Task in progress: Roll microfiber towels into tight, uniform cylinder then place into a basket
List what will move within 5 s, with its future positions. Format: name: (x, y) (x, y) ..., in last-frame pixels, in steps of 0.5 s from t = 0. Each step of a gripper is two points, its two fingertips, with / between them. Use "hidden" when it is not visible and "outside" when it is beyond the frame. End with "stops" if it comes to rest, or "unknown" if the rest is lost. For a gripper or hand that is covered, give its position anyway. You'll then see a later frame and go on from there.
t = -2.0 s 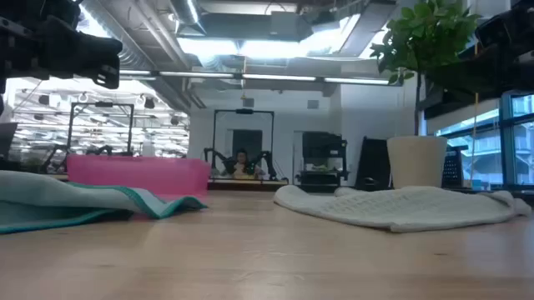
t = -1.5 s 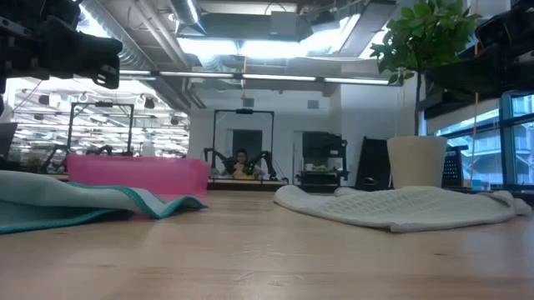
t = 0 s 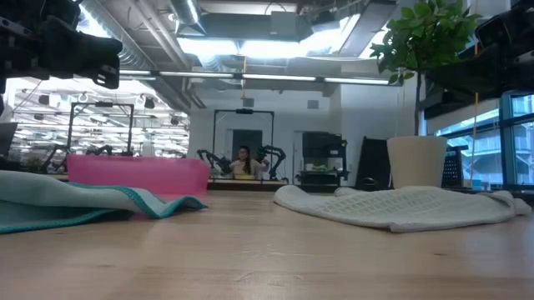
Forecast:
robot's left gripper: (118, 45)/(118, 45) (117, 45)/(117, 45) (128, 29)/(128, 29) (133, 15)/(133, 15) (139, 2)/(139, 2) (138, 20)/(138, 20) (91, 96)/(91, 96) (52, 113)/(52, 113) (21, 110)/(21, 110) (45, 65)/(45, 65) (42, 68)/(42, 68)
robot's right gripper: (423, 70)/(422, 71) (423, 71)/(422, 71) (423, 70)/(422, 71) (423, 62)/(422, 63) (423, 61)/(422, 62) (423, 61)/(422, 62) (423, 62)/(422, 62) (423, 61)/(422, 62) (423, 51)/(422, 52) (411, 32)/(410, 32) (360, 34)/(360, 34)

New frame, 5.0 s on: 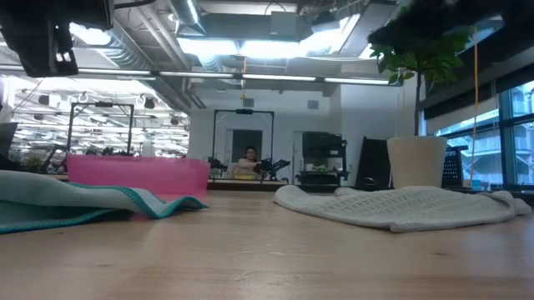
teal-edged microfiber towel: (73, 202) (73, 202) (73, 202) (73, 202) (73, 202) (73, 202) (73, 202) (73, 202) (75, 195) (79, 178) (82, 165)
robot's left gripper: (42, 68)/(42, 68) (23, 91)/(23, 82) outside outside outside outside outside outside outside (73, 58)/(73, 58) (93, 57)/(93, 57)
robot's right gripper: (360, 34)/(360, 34) (345, 29)/(345, 29) (345, 28)/(345, 29) (346, 29)/(345, 29) (346, 30)/(346, 31) (347, 32)/(347, 32) (347, 32)/(347, 32) (347, 32)/(347, 32) (344, 26)/(344, 26) (326, 57)/(321, 59) (287, 94)/(281, 95)

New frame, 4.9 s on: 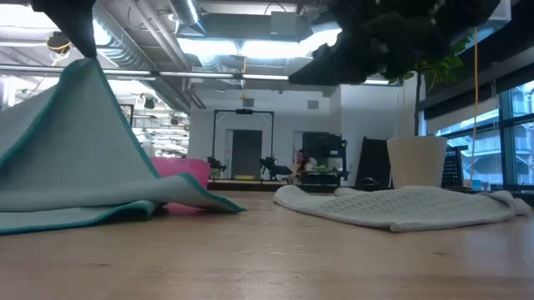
teal-edged microfiber towel: (82, 165) (82, 165) (82, 165) (83, 164) (83, 164) (83, 164) (83, 164) (83, 164) (89, 163) (159, 143) (191, 125)
robot's left gripper: (93, 57)/(93, 57) (93, 57)/(93, 57) (94, 57)/(94, 57) (98, 56)/(98, 56) (100, 55)/(100, 55) (102, 55)/(102, 55) (102, 55)/(102, 55) (102, 55)/(102, 55) (100, 52)/(100, 52) outside outside
robot's right gripper: (288, 79)/(283, 81) (277, 133)/(270, 131) (243, 159)/(235, 157) (240, 176)/(233, 171) (231, 177)/(225, 172) (233, 182)/(227, 177) (231, 203)/(226, 196) (232, 204)/(231, 203) (241, 147)/(241, 146) (281, 39)/(281, 39) outside

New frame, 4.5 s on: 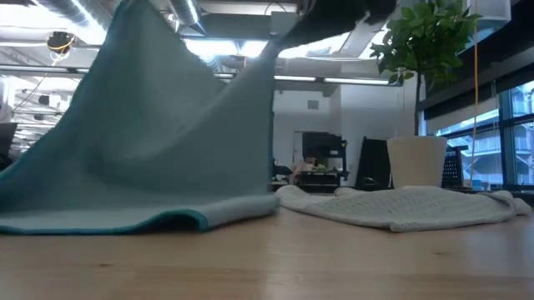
teal-edged microfiber towel: (159, 143) (191, 125) (223, 107) (249, 96) (259, 96) (259, 96) (250, 98) (234, 98) (222, 103) (219, 105) (225, 101)
robot's right gripper: (281, 39)/(281, 39) outside outside outside outside outside outside outside outside outside outside

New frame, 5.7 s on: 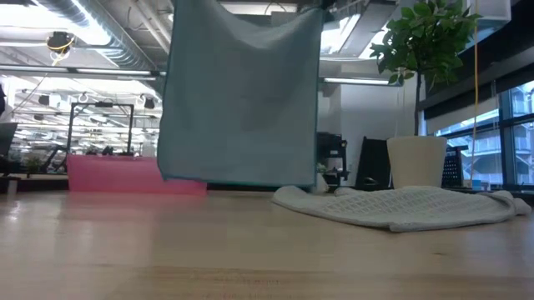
teal-edged microfiber towel: (241, 100) (239, 111) (230, 117) (208, 134) (186, 156) (194, 172) (182, 178) (182, 181) (195, 181) (198, 183) (192, 192)
robot's left gripper: outside outside outside outside outside outside (31, 116)/(31, 116) (74, 130)/(74, 130) (98, 140)/(98, 140) (103, 145)/(103, 145) (105, 145)/(107, 147)
robot's right gripper: (320, 7)/(320, 7) (337, 16)/(337, 16) (354, 21)/(354, 21) (360, 57)/(360, 57) (371, 94)/(371, 94) (388, 115)/(388, 115) (324, 128)/(324, 128) (313, 139)/(313, 139) (309, 147)/(309, 147) (307, 150)/(308, 150) (299, 146)/(301, 144)

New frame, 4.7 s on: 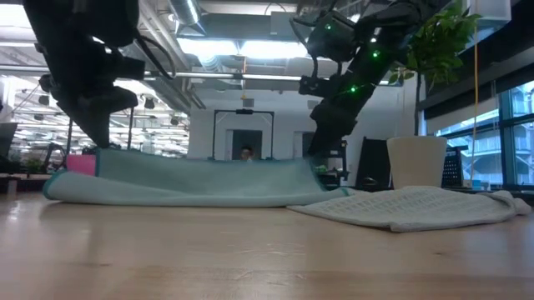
teal-edged microfiber towel: (196, 185) (189, 196) (189, 196) (187, 196) (172, 198) (154, 201) (138, 204) (129, 206) stops
white waffle-weave towel: (403, 208) (403, 208) (403, 208) (403, 208) (405, 208) (397, 204) (384, 198) (375, 194) (375, 195) (375, 195) (367, 193)
robot's left gripper: (104, 146)/(104, 146) (106, 145)/(110, 148) (125, 168)/(130, 170) (86, 194)/(90, 196) (44, 202)/(47, 204) outside outside (24, 148)/(19, 140) (39, 171)/(39, 172) (19, 209)/(18, 206) (20, 225)/(18, 220)
robot's right gripper: (306, 150)/(307, 149) (297, 144)/(300, 141) (293, 158)/(291, 160) (308, 175)/(304, 178) (357, 198)/(350, 199) (354, 200)/(352, 196) (338, 188)/(340, 182) (309, 155)/(312, 151) (260, 139)/(259, 146) (256, 200)/(256, 201) (245, 188)/(247, 188)

